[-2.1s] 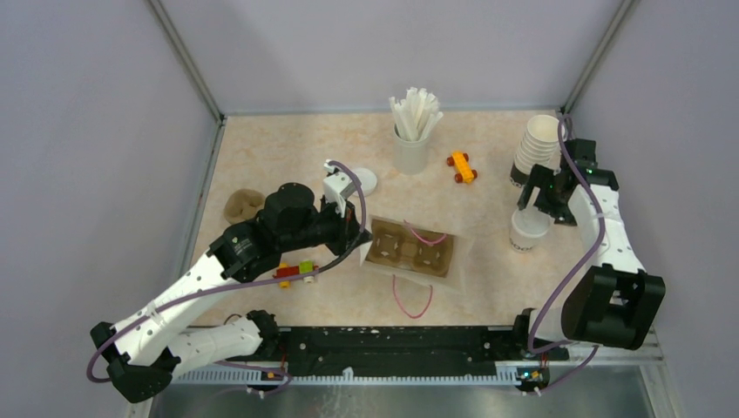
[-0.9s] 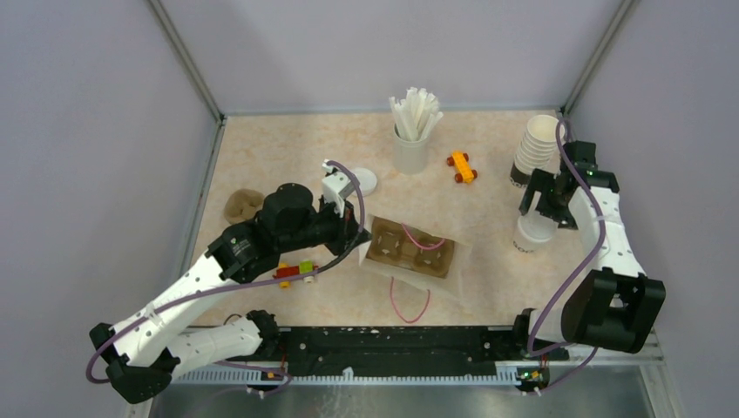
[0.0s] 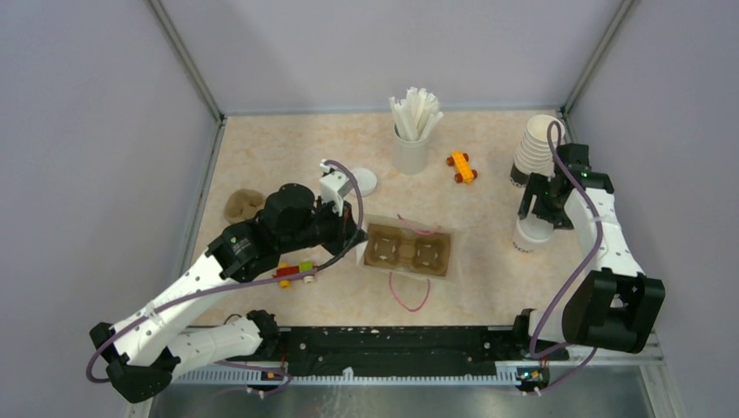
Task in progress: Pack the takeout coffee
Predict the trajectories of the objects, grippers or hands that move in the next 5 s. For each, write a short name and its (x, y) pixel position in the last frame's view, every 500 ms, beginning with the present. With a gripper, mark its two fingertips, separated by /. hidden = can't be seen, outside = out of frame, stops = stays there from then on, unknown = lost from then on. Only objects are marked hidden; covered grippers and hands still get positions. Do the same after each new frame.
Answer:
white lidded coffee cup: (532, 233) (510, 236) (502, 191) (474, 161) (450, 198) (450, 218) (456, 219) (442, 223) (426, 226) (419, 233) (412, 241)
paper bag with pink handles: (409, 252) (405, 253) (406, 246) (412, 239) (416, 232) (420, 229) (422, 228) (425, 227) (427, 226) (418, 232) (408, 237)
brown cardboard cup carrier: (406, 251) (404, 249) (403, 249) (408, 249) (413, 246) (417, 243) (418, 240) (418, 239) (418, 238) (411, 239) (404, 240)
robot's left gripper: (368, 235)/(368, 235) (362, 231)/(362, 231) (363, 233)/(363, 233) (371, 234)/(371, 234) (379, 220)/(379, 220) (383, 214)/(383, 214) (386, 212)/(386, 212) (387, 214)/(387, 214) (388, 213)/(388, 213) (387, 210)/(387, 210) (366, 212)/(380, 221)
robot's right gripper: (524, 217)/(551, 226) (503, 220)/(530, 226) (497, 182)/(526, 185) (493, 156)/(513, 153) (476, 192)/(487, 180) (472, 218)/(485, 203) (471, 219)/(487, 204) (464, 215)/(482, 200) (431, 230)/(448, 207) (427, 238)/(443, 211) (417, 252)/(432, 224)

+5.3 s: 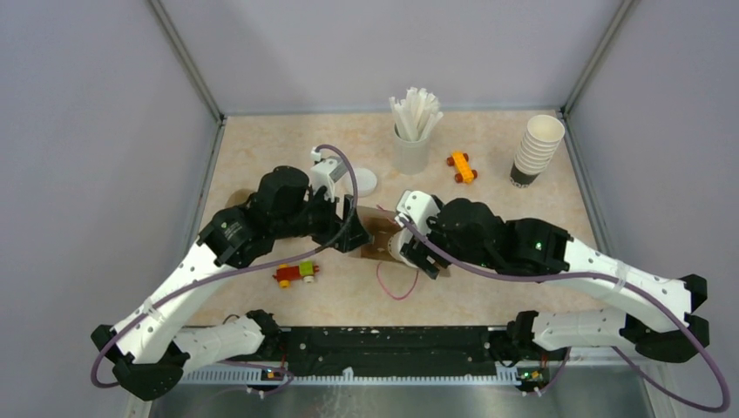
paper bag with pink handles: (402, 241) (399, 244) (396, 247) (415, 253) (427, 253) (426, 254) (422, 255) (417, 248) (423, 252) stops
brown cardboard cup carrier: (400, 241) (398, 242) (396, 244) (410, 250) (419, 251) stops
robot's left gripper: (350, 228)/(372, 238) (336, 219)/(361, 228) (343, 224)/(356, 228) (375, 234)/(375, 234) (384, 225)/(386, 227) (362, 241)/(376, 256) (360, 248)/(376, 260) (365, 231)/(381, 242) (374, 236)/(377, 237) (378, 244)/(378, 244) (366, 244)/(377, 256)
robot's right gripper: (410, 255)/(424, 228) (408, 261)/(422, 233) (411, 263)/(425, 236) (409, 265)/(419, 235) (419, 262)/(427, 233) (423, 270)/(432, 241) (407, 260)/(416, 232) (403, 252)/(415, 226) (411, 260)/(422, 233) (433, 263)/(438, 235) (427, 266)/(430, 237)

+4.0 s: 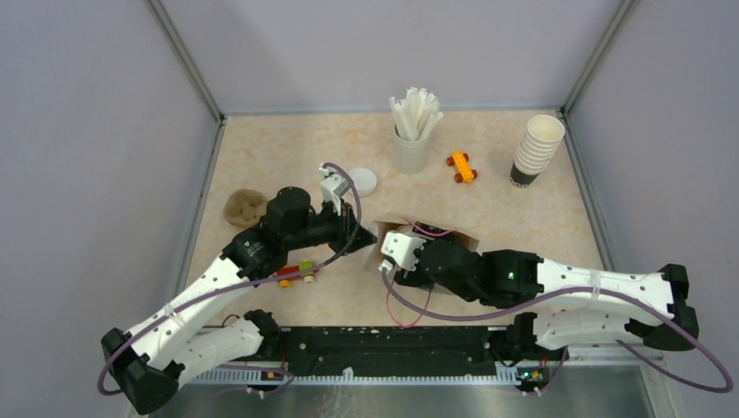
paper bag with pink handles: (423, 252) (422, 254) (422, 257) (417, 258) (414, 254) (412, 251) (412, 249) (412, 246) (408, 243) stops
robot's left gripper: (374, 236)/(376, 237) (378, 245)/(378, 245) (366, 244)/(377, 256) (365, 252)/(374, 261) (368, 258)/(369, 259) (370, 257)/(370, 257) (371, 257)/(371, 257) (370, 257)/(372, 261) (367, 265)/(368, 266) stops
robot's right gripper: (411, 260)/(422, 233) (433, 263)/(438, 235) (427, 266)/(430, 237) (416, 268)/(418, 241) (416, 267)/(419, 240) (416, 252)/(418, 225) (416, 247)/(417, 219) (422, 253)/(420, 227) (414, 257)/(410, 231) (412, 251)/(409, 225) (423, 248)/(419, 223)

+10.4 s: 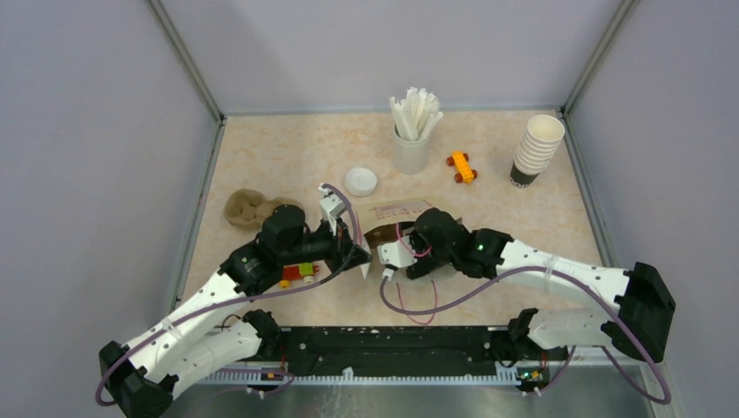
robot's right gripper: (422, 248)/(416, 219) (422, 250)/(417, 221) (426, 254)/(420, 222) (425, 253)/(421, 226) (421, 249)/(420, 242) (418, 239)/(418, 234) (420, 230)/(421, 226) (418, 228)/(419, 224) (424, 233)/(425, 229) (421, 231)/(421, 226) (418, 228)/(418, 224)

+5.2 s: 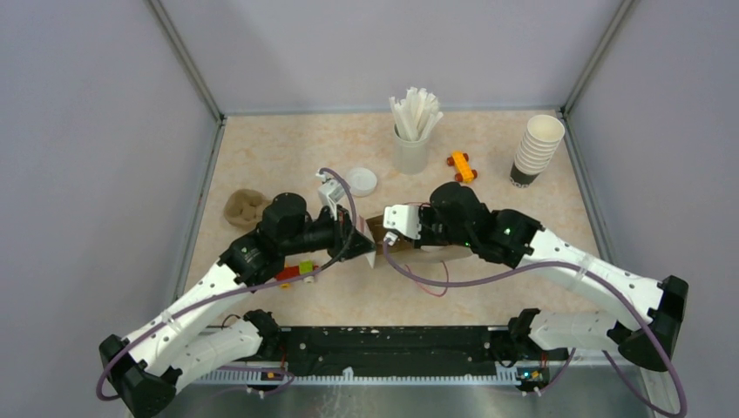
white lidded coffee cup: (432, 239) (426, 234) (422, 230) (421, 226) stops
paper bag with pink handles: (415, 236) (410, 235) (406, 233) (404, 227) (402, 223) stops
white wrapped straw: (427, 132) (427, 132) (427, 132) (427, 132) (427, 132) (427, 132) (427, 132) (427, 132) (427, 132) (429, 130) (452, 113)
robot's left gripper: (375, 245)/(376, 246) (378, 243)/(379, 243) (375, 240)/(379, 241) (368, 230)/(376, 232) (358, 214)/(377, 217) (329, 211)/(355, 219) (304, 228)/(328, 225) (306, 225)/(332, 218) (305, 226)/(329, 218) (306, 227)/(331, 220) (298, 219)/(329, 215)
robot's right gripper: (416, 225)/(417, 220) (408, 221)/(409, 216) (407, 210)/(409, 204) (418, 190)/(421, 184) (433, 153)/(443, 146) (450, 123)/(464, 121) (453, 125)/(464, 122) (440, 132)/(449, 127) (437, 120)/(443, 116) (441, 112)/(441, 112) (471, 95)/(471, 95)

